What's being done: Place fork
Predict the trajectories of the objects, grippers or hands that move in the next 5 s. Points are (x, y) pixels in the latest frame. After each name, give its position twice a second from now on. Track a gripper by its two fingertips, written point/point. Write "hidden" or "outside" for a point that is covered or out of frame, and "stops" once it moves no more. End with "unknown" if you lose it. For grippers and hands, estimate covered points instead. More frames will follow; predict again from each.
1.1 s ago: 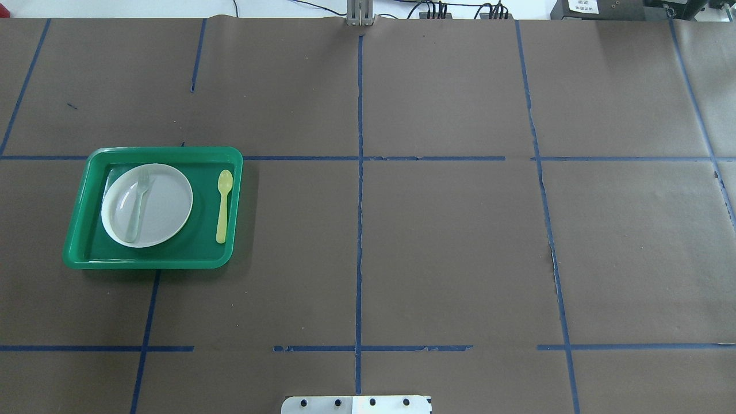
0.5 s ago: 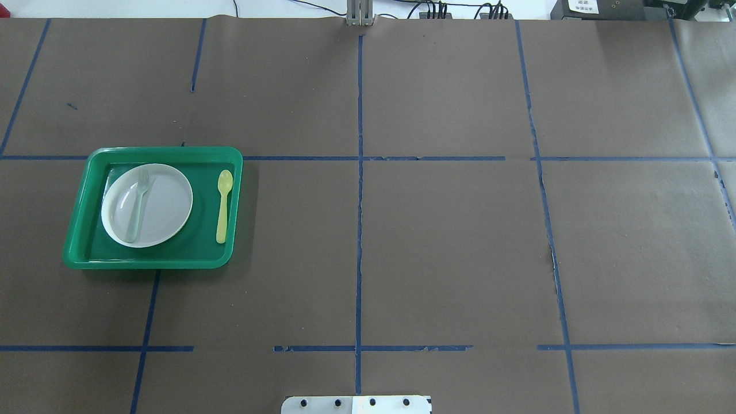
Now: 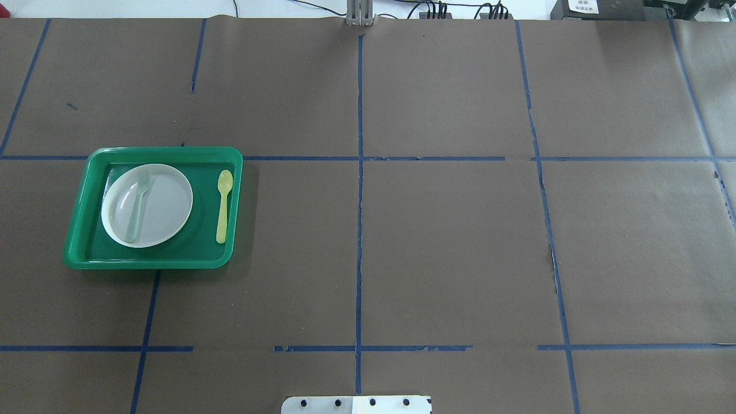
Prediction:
pale green plastic fork: (138, 207) (138, 207) (138, 207) (138, 207) (138, 207) (138, 207) (138, 207) (138, 207) (141, 208) (144, 208) (115, 202)
robot's left gripper: outside (7, 157)/(51, 165) (88, 185)/(131, 187) (112, 206)/(154, 207) (116, 211)/(156, 212) (115, 212)/(154, 214) (115, 213)/(153, 214) (125, 213)/(151, 214) (133, 216)/(148, 216) (140, 216)/(148, 216) (106, 196)/(115, 196)

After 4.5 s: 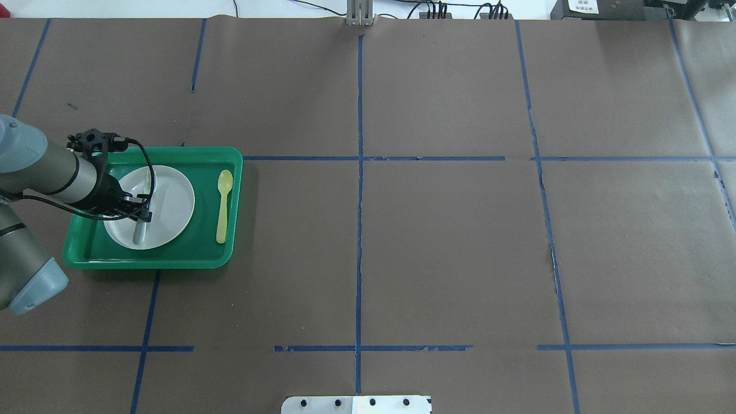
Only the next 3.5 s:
pale green plastic fork: (144, 208) (115, 202) (90, 198) (100, 206) stops
robot's left gripper: (140, 216)/(148, 216) (106, 196)/(115, 196) (83, 205)/(92, 205) (71, 212)/(100, 211) (33, 208)/(74, 206) outside outside outside

